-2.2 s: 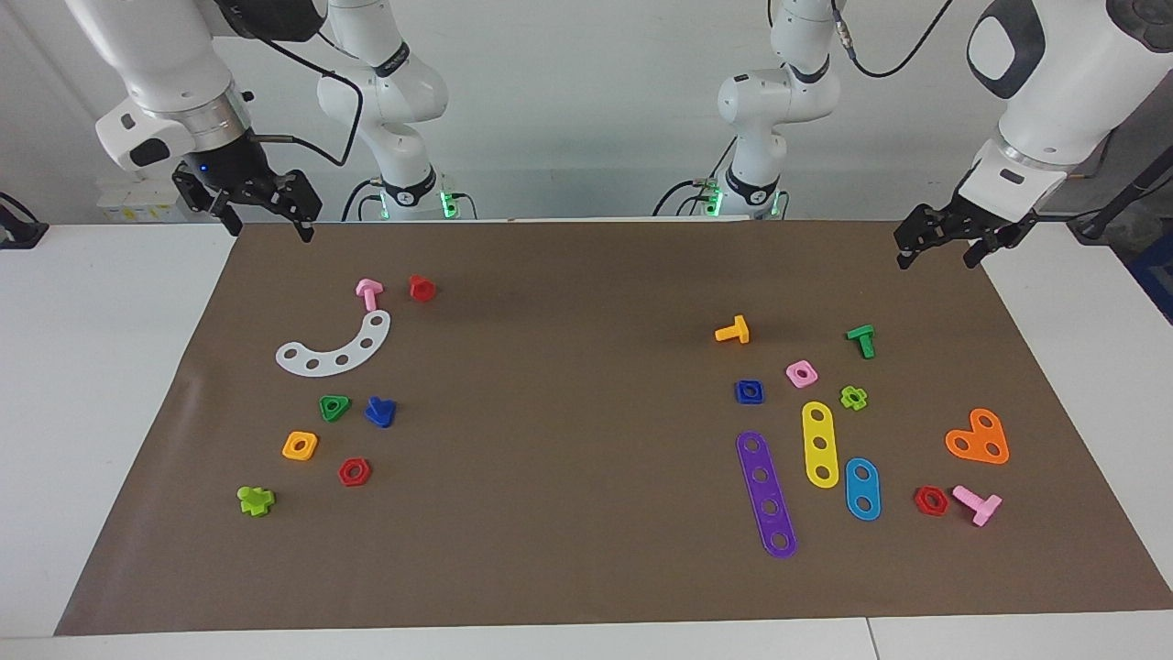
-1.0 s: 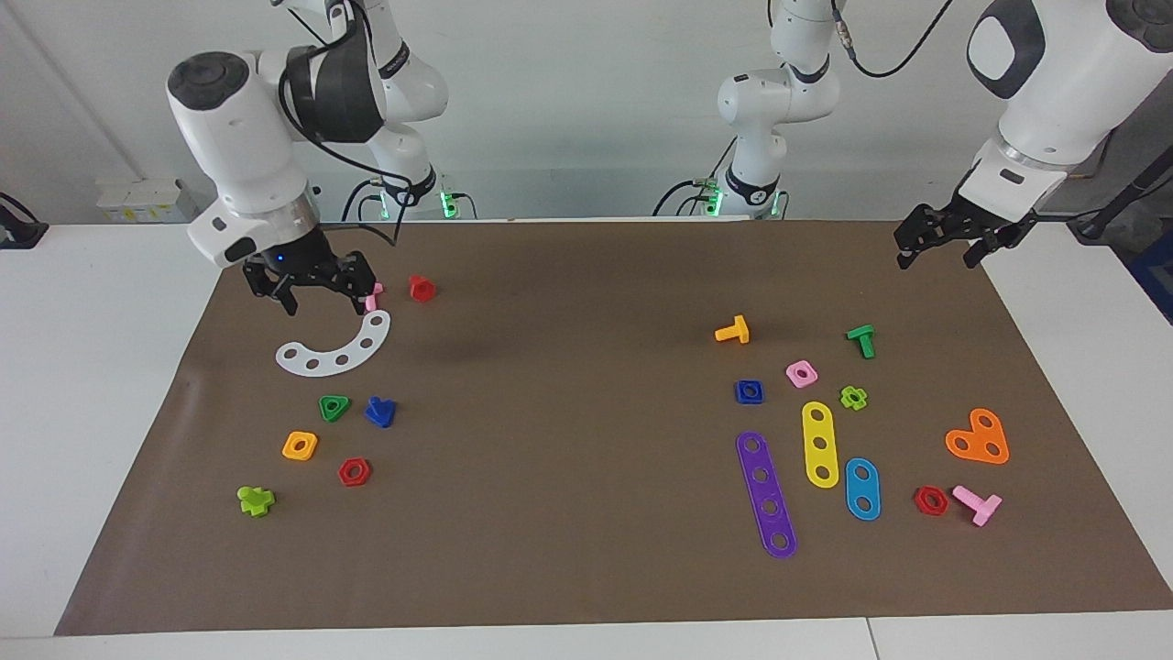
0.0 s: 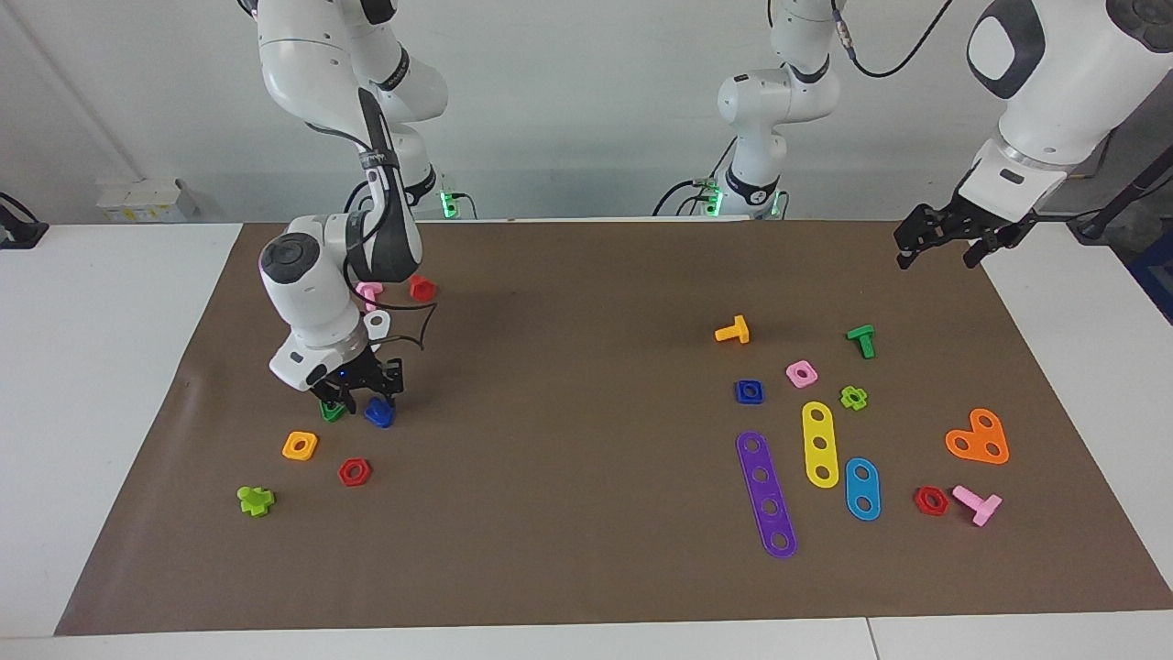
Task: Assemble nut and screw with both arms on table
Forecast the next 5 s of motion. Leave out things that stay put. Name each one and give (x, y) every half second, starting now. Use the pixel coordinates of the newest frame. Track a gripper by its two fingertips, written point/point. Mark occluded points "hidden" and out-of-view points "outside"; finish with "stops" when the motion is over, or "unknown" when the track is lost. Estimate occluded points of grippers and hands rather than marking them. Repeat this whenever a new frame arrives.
blue screw: (379, 412) (379, 412) (378, 412) (389, 407) (471, 380) (558, 367) (590, 378) (595, 386) stops
robot's right gripper: (351, 410)/(391, 403) (359, 412)/(388, 407) (366, 411)/(384, 409) (369, 412)/(380, 411) (462, 370)/(473, 370) (563, 360)/(574, 360) (589, 379)/(599, 380) (592, 382)/(604, 384) (573, 371)/(621, 379) (472, 354)/(529, 364) (306, 308)/(367, 316)

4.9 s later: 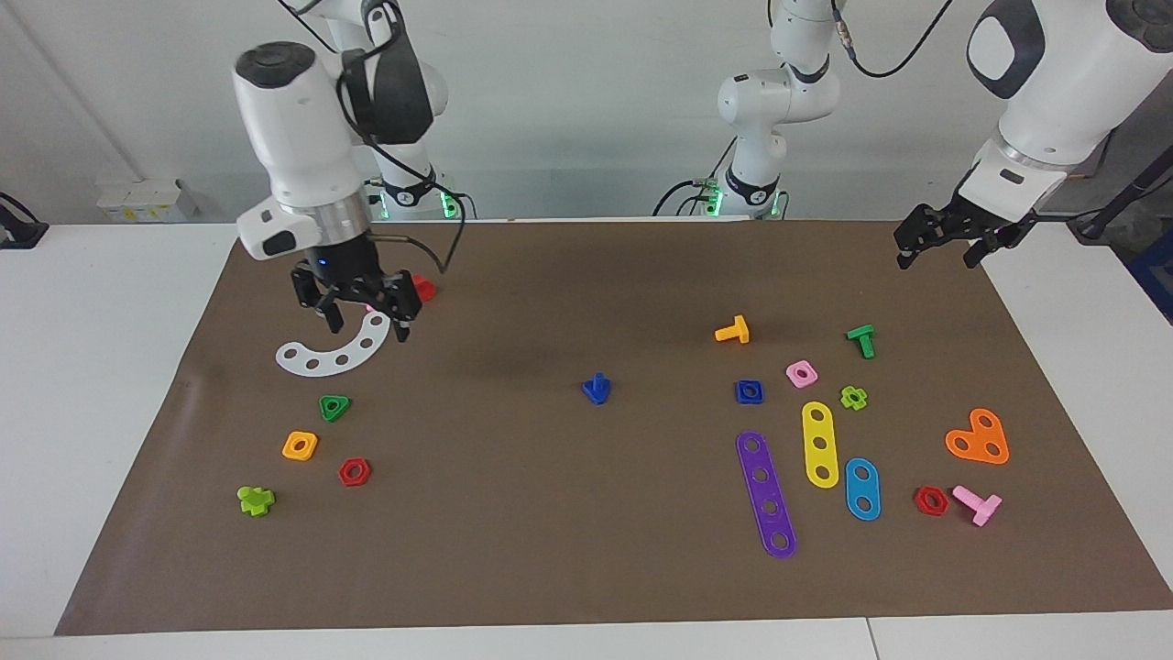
robot's left gripper: (908, 263)/(969, 261) (908, 263)/(969, 261) (908, 263)/(969, 261) (902, 260)/(964, 259) (892, 261)/(955, 261) (888, 266)/(949, 267) (886, 267)/(948, 268) (886, 267)/(947, 267) (878, 281)/(937, 281) (797, 319)/(846, 318) (763, 353)/(813, 352)
robot's right gripper: (336, 327)/(397, 335) (226, 227)/(290, 239) stops

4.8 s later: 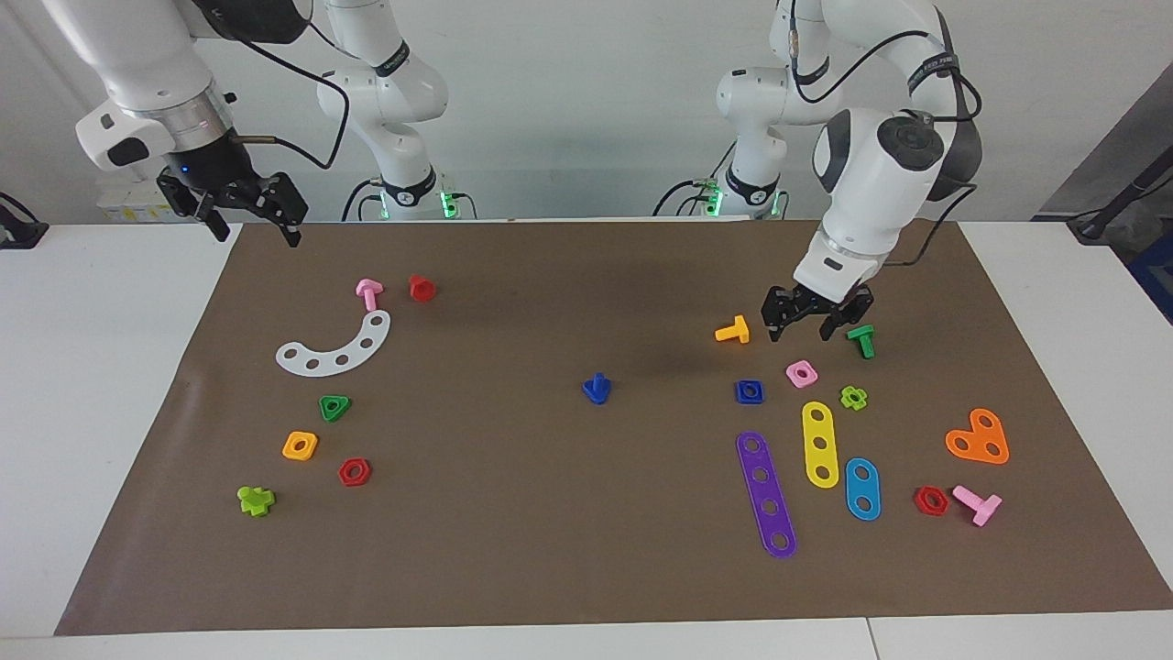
blue square nut: (750, 391) (750, 391) (750, 391) (750, 391) (750, 391) (750, 391) (752, 394) (738, 394) (694, 387) (650, 380) (617, 377)
robot's left gripper: (776, 338)/(822, 336) (749, 369)/(794, 366) (732, 390)/(772, 388) (731, 391)/(769, 390) (730, 392)/(765, 392) (733, 392)/(763, 393) (738, 393)/(762, 393) (740, 396)/(764, 397) (685, 385)/(710, 384) (629, 372)/(655, 371) (601, 380)/(627, 380)

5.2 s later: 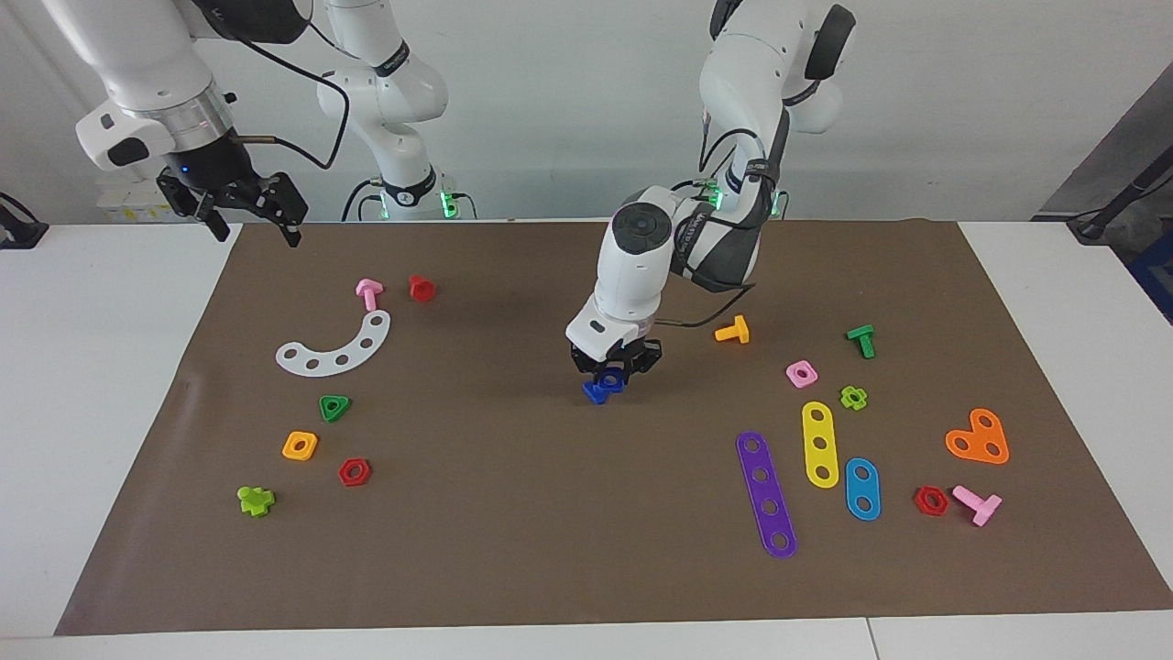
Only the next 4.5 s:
robot's left gripper: (596, 380)/(621, 380) (585, 373)/(610, 373) (583, 373)/(608, 373) (582, 377)/(607, 377) (577, 378)/(611, 377) (582, 373)/(623, 371) (676, 373)/(721, 369) (807, 335)/(857, 335) (863, 281)/(924, 280) (874, 270)/(935, 268)

